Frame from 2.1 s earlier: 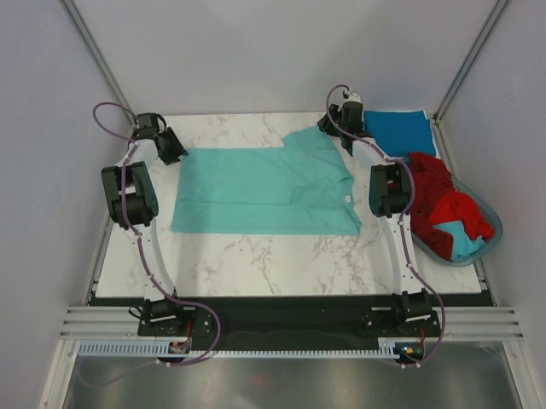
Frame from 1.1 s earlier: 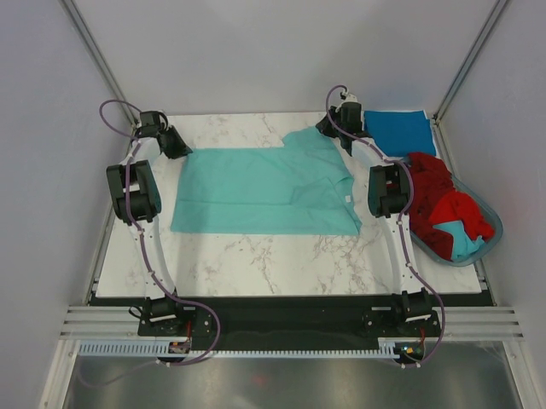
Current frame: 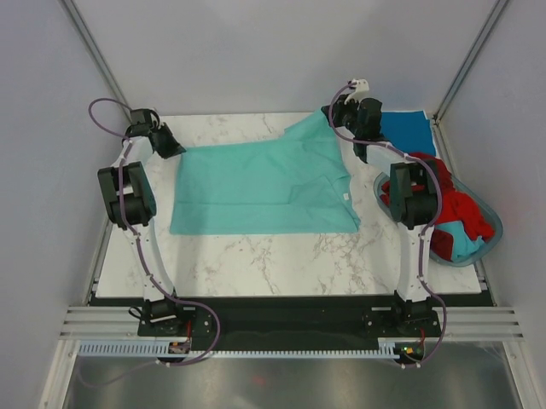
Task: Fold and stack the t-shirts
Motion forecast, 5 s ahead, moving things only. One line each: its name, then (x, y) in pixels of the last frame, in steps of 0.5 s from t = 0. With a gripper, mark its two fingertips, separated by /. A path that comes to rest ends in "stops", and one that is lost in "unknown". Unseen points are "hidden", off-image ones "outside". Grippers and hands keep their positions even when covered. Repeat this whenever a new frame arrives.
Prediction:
teal t-shirt: (270, 184) (269, 188) (268, 194) (266, 202) stops
robot's left gripper: (184, 151)/(184, 151) (183, 154)/(183, 154) (180, 166)/(180, 166) (177, 180)/(177, 180) (162, 186)/(171, 179) (174, 202)/(181, 195) (176, 189)/(176, 189) (169, 195)/(175, 191) (182, 187)/(188, 183) (184, 198)/(191, 194) (188, 184)/(195, 178)
robot's right gripper: (324, 109)/(324, 109) (326, 129)/(326, 129) (334, 143)/(334, 143) (331, 175)/(331, 175) (328, 193)/(328, 193) (329, 194)/(329, 194) (331, 195)/(331, 195) (333, 205)/(333, 205) (326, 204)/(331, 203) (323, 211)/(327, 211) (306, 195)/(312, 192)

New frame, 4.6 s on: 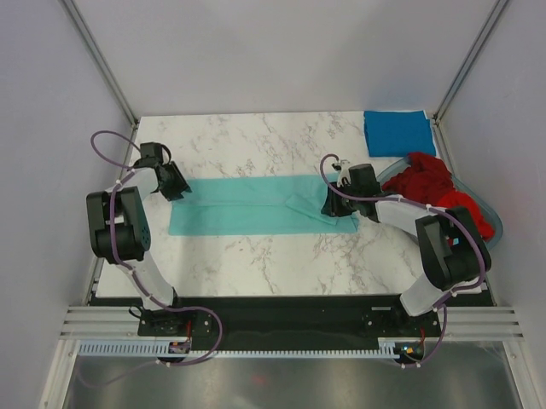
robot's left gripper: (183, 195)/(190, 190) (190, 185)/(197, 179) (192, 196)/(199, 191) (190, 197)/(197, 191) (190, 197)/(197, 191) (189, 197)/(196, 191) (189, 197)/(196, 191) (189, 197)/(196, 191) (189, 196)/(196, 191) (186, 185)/(193, 180) (183, 187)/(190, 182)
robot's right gripper: (322, 211)/(327, 210) (304, 193)/(308, 192) (298, 195)/(300, 194) (290, 210)/(292, 209) (305, 198)/(306, 198) (312, 207)/(312, 207) (306, 224)/(306, 224) (290, 209)/(290, 209) (289, 214)/(289, 214) (331, 184)/(335, 184) (339, 183)/(340, 183)

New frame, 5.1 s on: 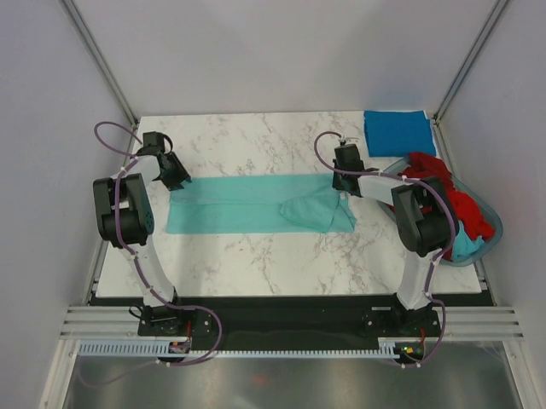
teal t-shirt: (262, 204) (261, 203) (261, 203) (261, 201) (264, 189) (267, 181) (269, 181) (265, 189) (265, 189) (266, 188) (271, 183)
robot's left gripper: (182, 187)/(189, 182) (180, 181)/(188, 175) (192, 178)/(201, 172) (198, 187)/(205, 182) (200, 198)/(209, 194) (221, 221)/(226, 219) (226, 240)/(230, 238) (243, 269)/(248, 266) (230, 212)/(237, 209) (213, 209)/(221, 205) (212, 207)/(220, 205)
robot's right gripper: (340, 183)/(341, 183) (334, 174)/(338, 174) (319, 188)/(320, 188) (323, 200)/(323, 200) (319, 151)/(319, 151) (314, 133)/(317, 133) (328, 145)/(336, 146) (333, 155)/(340, 158) (342, 158)/(348, 161) (346, 155)/(346, 155) (351, 140)/(356, 142)

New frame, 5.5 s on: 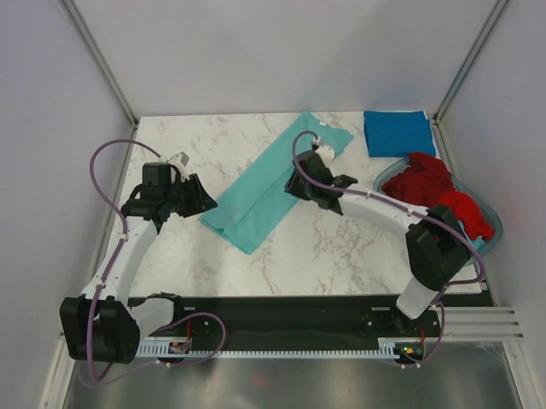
teal t-shirt: (276, 181) (276, 181) (276, 181) (285, 190) (296, 202) (301, 208) stops
robot's left gripper: (208, 206)/(216, 204) (203, 206)/(211, 203) (204, 207)/(211, 204) (211, 211)/(219, 209) (242, 247)/(252, 245) (251, 273)/(263, 271) (254, 274)/(263, 273) (256, 274)/(265, 273) (259, 280)/(259, 280) (256, 279)/(263, 277) (259, 283)/(263, 281)
robot's right gripper: (288, 185)/(295, 188) (252, 243)/(262, 245) (249, 244)/(259, 247) (274, 254)/(274, 254) (328, 272)/(335, 272) (325, 277)/(336, 278) (325, 285)/(329, 286) (326, 286)/(329, 286) (331, 288)/(331, 288) stops

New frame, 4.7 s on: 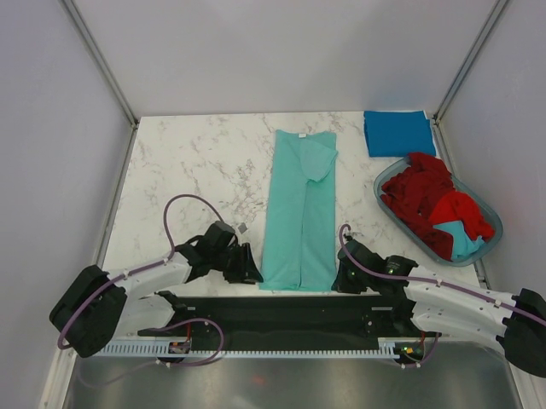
teal t-shirt: (301, 211) (302, 211) (302, 209) (303, 200) (304, 189) (304, 182) (304, 175) (304, 168) stops
robot's left gripper: (255, 281)/(262, 279) (262, 283)/(262, 283) (265, 278)/(265, 278) (278, 251)/(278, 251) (279, 214)/(279, 214) (276, 188)/(276, 188) (275, 174)/(275, 174) (274, 168)/(275, 167) (259, 166)/(266, 161) (269, 198)/(277, 195) (268, 208)/(275, 205)
robot's right gripper: (333, 289)/(333, 289) (333, 289)/(333, 289) (332, 280)/(332, 280) (331, 254)/(331, 254) (334, 220)/(334, 220) (330, 194)/(330, 194) (332, 179)/(332, 179) (333, 172)/(333, 172) (330, 165)/(340, 165) (331, 196)/(340, 196) (332, 205)/(339, 205)

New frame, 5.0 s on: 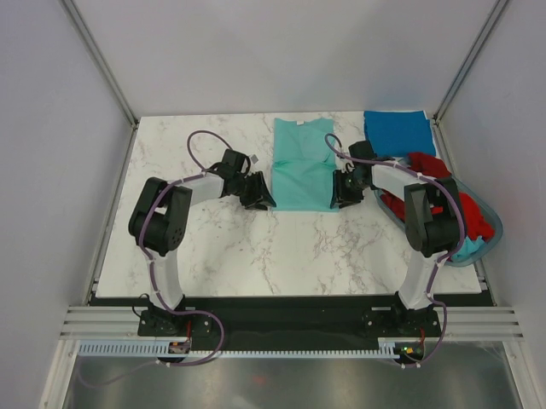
teal t-shirt: (305, 165) (303, 176) (298, 204) (298, 213) stops
robot's left gripper: (268, 208)/(275, 205) (271, 216)/(271, 216) (262, 254)/(262, 254) (258, 252)/(262, 250) (269, 225)/(272, 224) (266, 214)/(268, 213) (263, 211)/(268, 209) (262, 250)/(271, 248) (262, 269)/(271, 265) (264, 267)/(270, 264) (265, 263)/(265, 263)
robot's right gripper: (332, 206)/(339, 206) (333, 217)/(333, 217) (331, 253)/(331, 253) (334, 258)/(340, 258) (330, 225)/(333, 225) (331, 211)/(333, 211) (333, 209)/(337, 209) (335, 237)/(344, 239) (337, 259)/(346, 262) (334, 256)/(341, 259) (339, 259)/(339, 259)

